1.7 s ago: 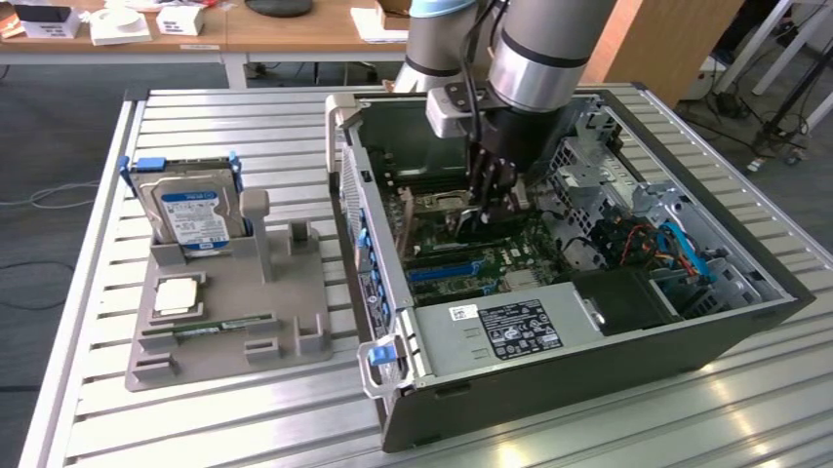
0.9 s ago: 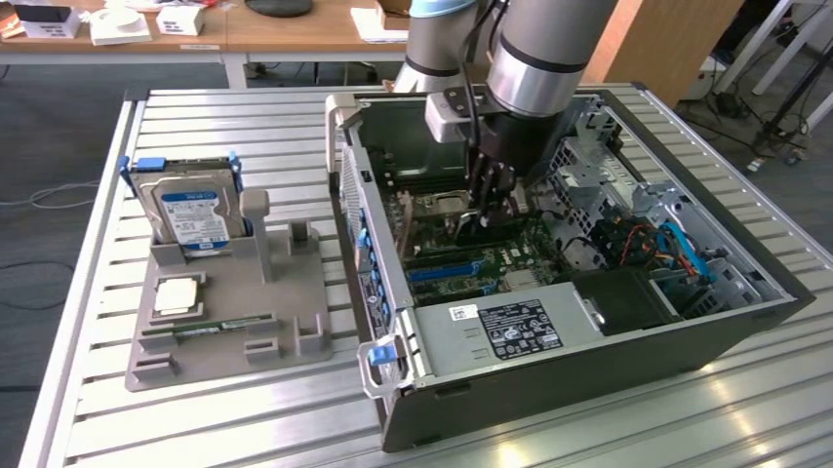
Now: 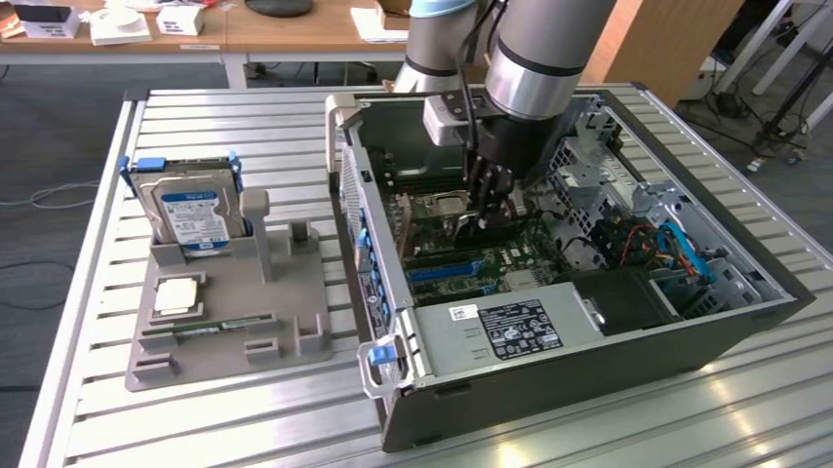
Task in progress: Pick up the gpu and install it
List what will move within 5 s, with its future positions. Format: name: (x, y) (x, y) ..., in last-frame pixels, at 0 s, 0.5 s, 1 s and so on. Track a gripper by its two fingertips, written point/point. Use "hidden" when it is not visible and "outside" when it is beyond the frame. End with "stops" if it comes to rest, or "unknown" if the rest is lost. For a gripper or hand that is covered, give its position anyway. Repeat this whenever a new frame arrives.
black robot gripper: (479, 229)/(478, 220) (477, 231)/(476, 222) (476, 234)/(475, 224) (475, 235)/(474, 226) (473, 236)/(472, 227) (472, 237)/(471, 228) (470, 239)/(469, 230) stops

